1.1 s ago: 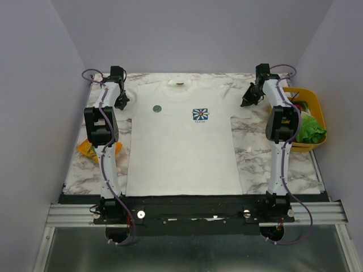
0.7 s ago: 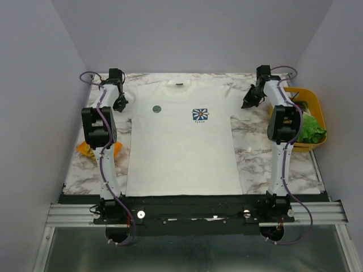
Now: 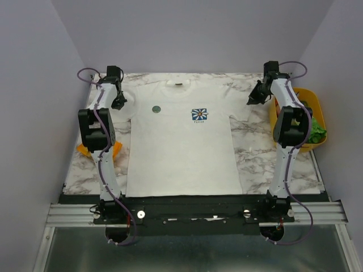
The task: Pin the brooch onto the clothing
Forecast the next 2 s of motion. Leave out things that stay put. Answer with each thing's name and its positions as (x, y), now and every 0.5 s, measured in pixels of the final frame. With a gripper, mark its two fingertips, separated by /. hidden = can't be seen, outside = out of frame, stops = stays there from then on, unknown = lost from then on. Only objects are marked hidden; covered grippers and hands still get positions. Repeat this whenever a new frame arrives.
robot's left gripper: (120, 109)/(120, 109) (121, 79)/(137, 75) stops
robot's right gripper: (247, 104)/(247, 104) (239, 77)/(244, 79) (241, 81)/(254, 75) (237, 83)/(248, 77) unknown

